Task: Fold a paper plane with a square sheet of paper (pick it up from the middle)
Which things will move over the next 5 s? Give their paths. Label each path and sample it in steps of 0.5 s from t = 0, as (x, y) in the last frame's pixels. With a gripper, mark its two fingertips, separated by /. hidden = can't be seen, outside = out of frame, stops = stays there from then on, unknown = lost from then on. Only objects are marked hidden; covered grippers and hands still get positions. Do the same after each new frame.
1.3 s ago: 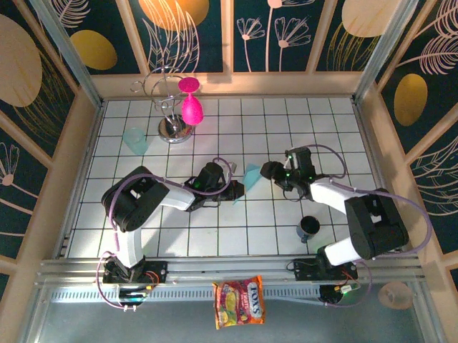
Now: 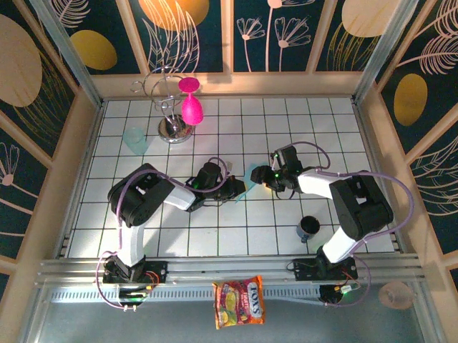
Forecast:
robot's left gripper: (246, 188)/(247, 188) (246, 190)/(246, 190) (242, 191)/(245, 189) (233, 190)/(240, 187) (236, 197)/(243, 195) (236, 197)/(240, 196) stops
robot's right gripper: (252, 178)/(264, 182) (252, 178)/(264, 182) (252, 180)/(264, 183) (252, 180)/(264, 184) (252, 180)/(264, 184) (253, 180)/(264, 184) (253, 180)/(264, 184) (252, 177)/(263, 180) (245, 174)/(249, 175) (244, 176)/(247, 177) (246, 178)/(249, 179)

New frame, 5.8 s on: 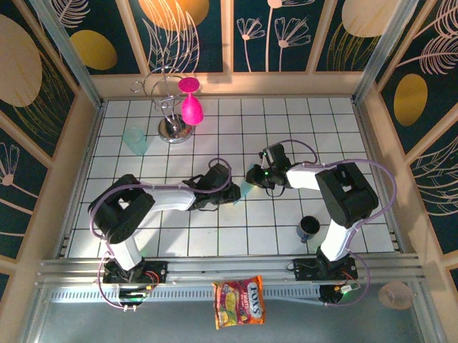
robot's left gripper: (234, 194)/(238, 193) (246, 187)/(247, 187) (247, 190)/(248, 190) (245, 193)/(245, 193) (241, 198)/(241, 198) (236, 204)/(236, 204) (237, 192)/(238, 192) stops
robot's right gripper: (247, 179)/(250, 180) (248, 180)/(249, 180) (247, 180)/(248, 180) (246, 179)/(247, 180) (246, 179)/(247, 180) (246, 179)/(246, 179) (245, 179)/(246, 179) (244, 179)/(244, 180) (244, 176)/(245, 176) (247, 179)/(247, 179) (271, 161)/(271, 161)

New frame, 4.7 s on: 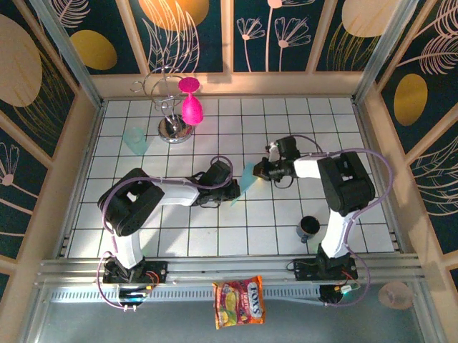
light blue paper plane: (248, 179) (248, 179) (248, 179) (247, 179) (244, 178) (240, 177) (225, 167) (232, 179) (239, 182) stops
robot's left gripper: (237, 193)/(237, 193) (237, 192)/(237, 192) (210, 171)/(227, 167) (189, 183)/(211, 178) (190, 182)/(212, 178) (190, 183)/(212, 177) (180, 182)/(200, 173) (193, 184)/(207, 177) (218, 183)/(225, 179) (225, 183)/(229, 181) (225, 176)/(225, 176)
robot's right gripper: (253, 173)/(253, 173) (273, 158)/(274, 159) (255, 165)/(267, 169) (240, 169)/(252, 173) (248, 176)/(255, 179) (254, 179)/(254, 179) (233, 163)/(233, 163) (239, 177)/(239, 177) (246, 177)/(246, 177) (246, 177)/(247, 177) (250, 173)/(250, 173)

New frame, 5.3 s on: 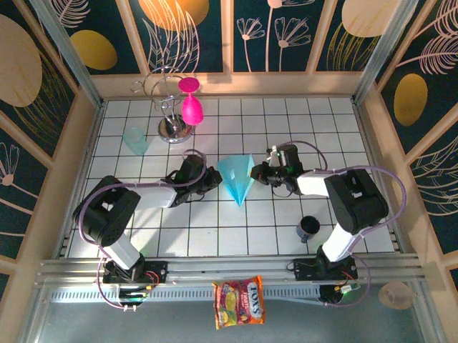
light blue paper plane: (237, 176) (234, 181) (234, 183) (234, 183) (234, 183) (234, 182) (236, 177) (245, 149) (245, 146) stops
robot's left gripper: (220, 177)/(220, 177) (219, 180)/(219, 180) (220, 180)/(220, 180) (221, 180)/(221, 179) (221, 180)/(222, 179) (221, 180)/(222, 179) (206, 177)/(216, 171) (183, 181)/(201, 172) stops
robot's right gripper: (249, 173)/(250, 173) (251, 177)/(255, 178) (234, 179)/(246, 180) (227, 190)/(241, 190) (228, 191)/(240, 190) (232, 191)/(240, 191) (237, 182)/(238, 182) (247, 154)/(247, 154) (245, 152)/(247, 152) (243, 152)/(250, 152) (243, 150)/(251, 150)

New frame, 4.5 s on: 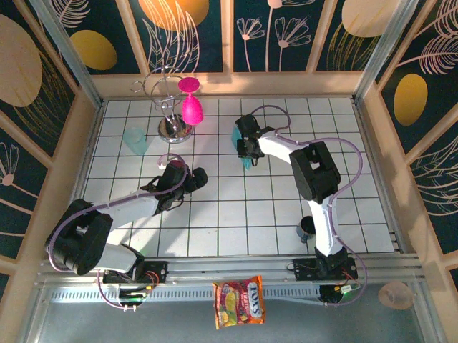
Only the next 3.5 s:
robot's left gripper: (181, 185)/(201, 175) (181, 183)/(201, 173) (161, 155)/(184, 145) (121, 170)/(146, 158) (119, 164)/(145, 156) (122, 157)/(148, 153) (123, 159)/(148, 155) (119, 158)/(144, 153)
robot's right gripper: (243, 152)/(250, 152) (243, 150)/(251, 150) (263, 119)/(279, 122) (320, 146)/(344, 156) (319, 156)/(343, 165) (315, 151)/(338, 157) (311, 151)/(335, 156) (311, 150)/(335, 154)

